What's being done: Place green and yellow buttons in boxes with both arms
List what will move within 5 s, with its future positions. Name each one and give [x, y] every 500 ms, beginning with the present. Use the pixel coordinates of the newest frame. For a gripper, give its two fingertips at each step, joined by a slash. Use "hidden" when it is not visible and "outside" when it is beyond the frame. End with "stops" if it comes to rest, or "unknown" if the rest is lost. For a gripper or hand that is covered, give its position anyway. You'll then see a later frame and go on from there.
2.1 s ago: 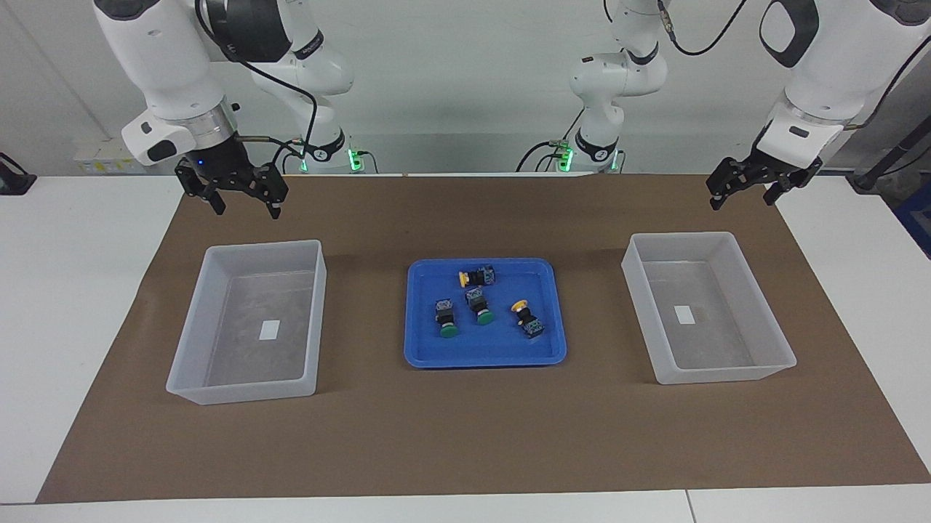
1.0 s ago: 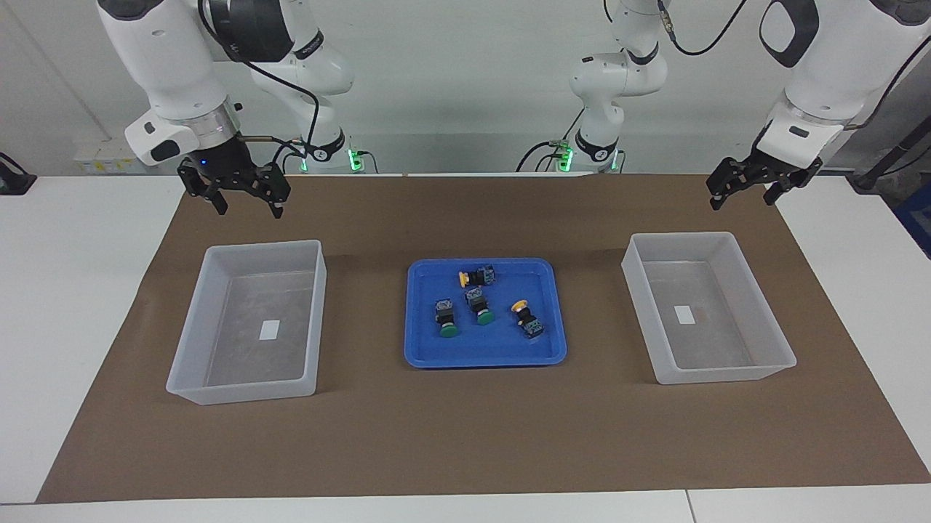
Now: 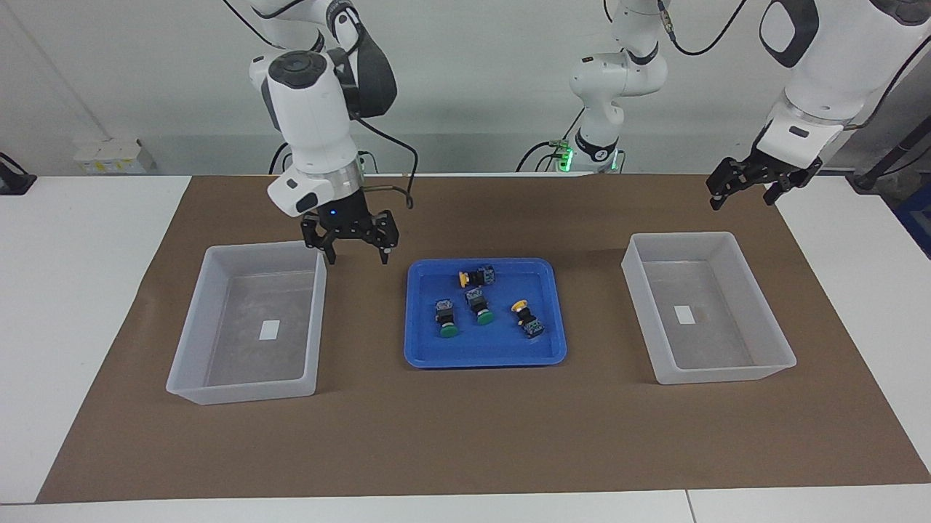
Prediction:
green push button: [445, 318] [445, 318] [445, 318] [445, 318] [445, 318] [438, 318] [391, 317] [291, 325] [265, 341] [256, 350] [258, 354]
robot's left gripper: [718, 205]/[767, 200] [718, 205]/[767, 200] [718, 205]/[767, 200] [718, 205]/[767, 200] [703, 204]/[753, 200] [622, 221]/[666, 220] [563, 250]/[601, 248] [523, 275]/[558, 271] [507, 298]/[538, 291] [512, 314]/[537, 305] [517, 319]/[528, 315]
robot's right gripper: [329, 259]/[377, 259] [395, 295]/[439, 294] [418, 311]/[459, 309] [423, 320]/[462, 319] [430, 322]/[455, 321] [425, 323]/[442, 323] [365, 318]/[384, 320] [275, 326]/[296, 327] [248, 339]/[268, 339] [250, 351]/[269, 351] [243, 353]/[272, 354]

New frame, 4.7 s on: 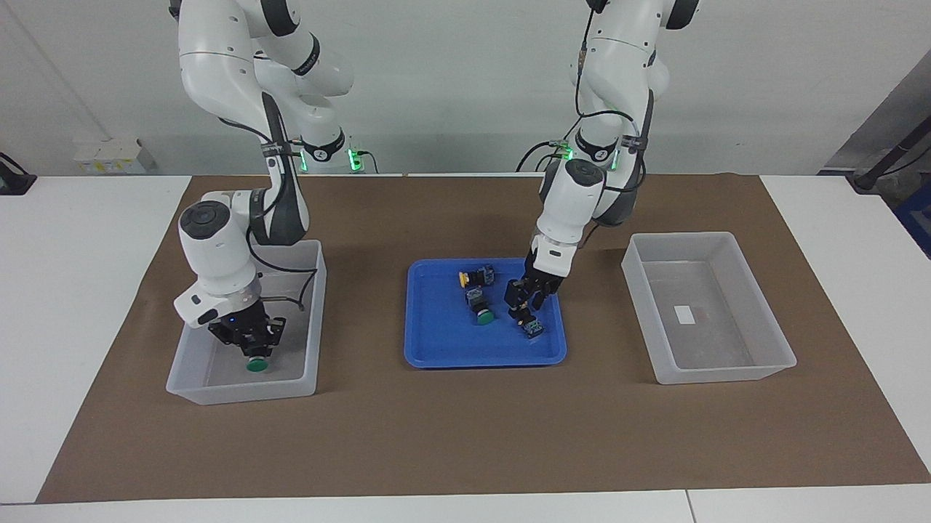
green push button: [479, 305] [479, 305] [479, 305] [479, 305] [479, 305] [479, 305] [475, 305] [462, 311] [393, 321] [279, 331] [247, 335]
yellow push button: [527, 318] [527, 318] [536, 311] [599, 304] [690, 304] [659, 286] [646, 271] hidden hidden [646, 269] [646, 269]
robot's left gripper: [513, 317]/[534, 309] [517, 319]/[527, 315] [516, 313]/[526, 309] [581, 296]/[594, 293] [688, 296]/[702, 295] [685, 292]/[710, 292] [669, 290]/[711, 289] [615, 291]/[654, 283] [559, 303]/[577, 277] [535, 287]/[535, 255] [509, 274]/[504, 244]
robot's right gripper: [248, 352]/[267, 352] [235, 352]/[276, 353] [255, 329]/[301, 331] [324, 316]/[370, 316] [410, 317]/[453, 314] [455, 311]/[495, 307] [451, 312]/[485, 308] [442, 321]/[460, 320] [354, 322]/[375, 324] [260, 331]/[283, 330] [227, 340]/[249, 337]

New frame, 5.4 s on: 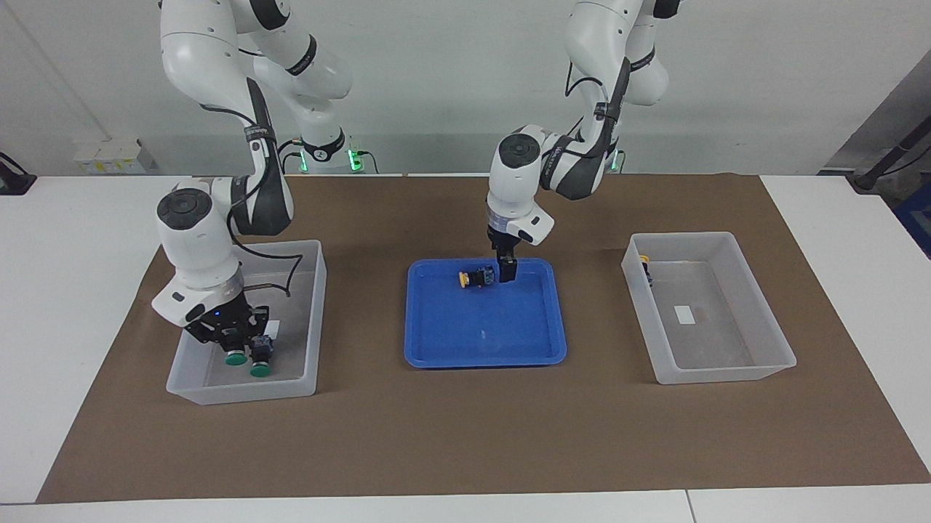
green push button: [233, 346] [241, 363] stops
yellow push button: [476, 278] [476, 278] [476, 278] [479, 281] [488, 287] [517, 300] [575, 309] [652, 316] [720, 313] [736, 306] [711, 314]
robot's left gripper: [499, 288]/[490, 257] [490, 295]/[479, 265] [484, 295]/[474, 267] [480, 293]/[476, 282] [486, 298]/[482, 288] [520, 315]/[516, 303] [599, 328]/[599, 314] [681, 334]/[688, 323] [725, 315]/[738, 309] [731, 302]/[744, 299] [722, 295]/[754, 290]
robot's right gripper: [232, 356]/[253, 353] [230, 362]/[262, 357] [220, 337]/[269, 338] [231, 273]/[281, 279] [229, 257]/[280, 263] [229, 256]/[281, 262] [227, 256]/[279, 262] [225, 247]/[278, 253] [221, 227]/[274, 234] [221, 211]/[274, 217] [221, 210]/[274, 215]

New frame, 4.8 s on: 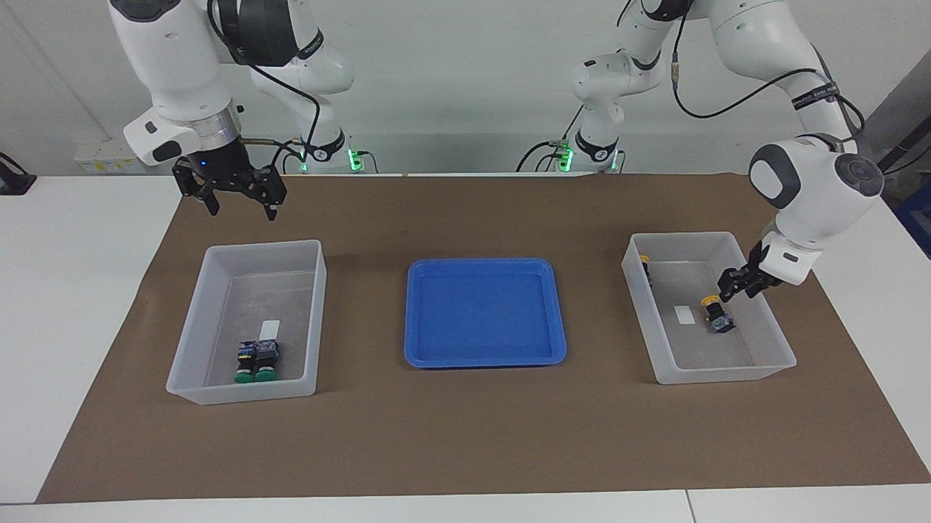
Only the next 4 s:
robot's left gripper: [726, 299]/[748, 295] [726, 280]/[763, 276] [725, 256]/[767, 254] [709, 221]/[761, 222] [698, 215]/[749, 216] stops

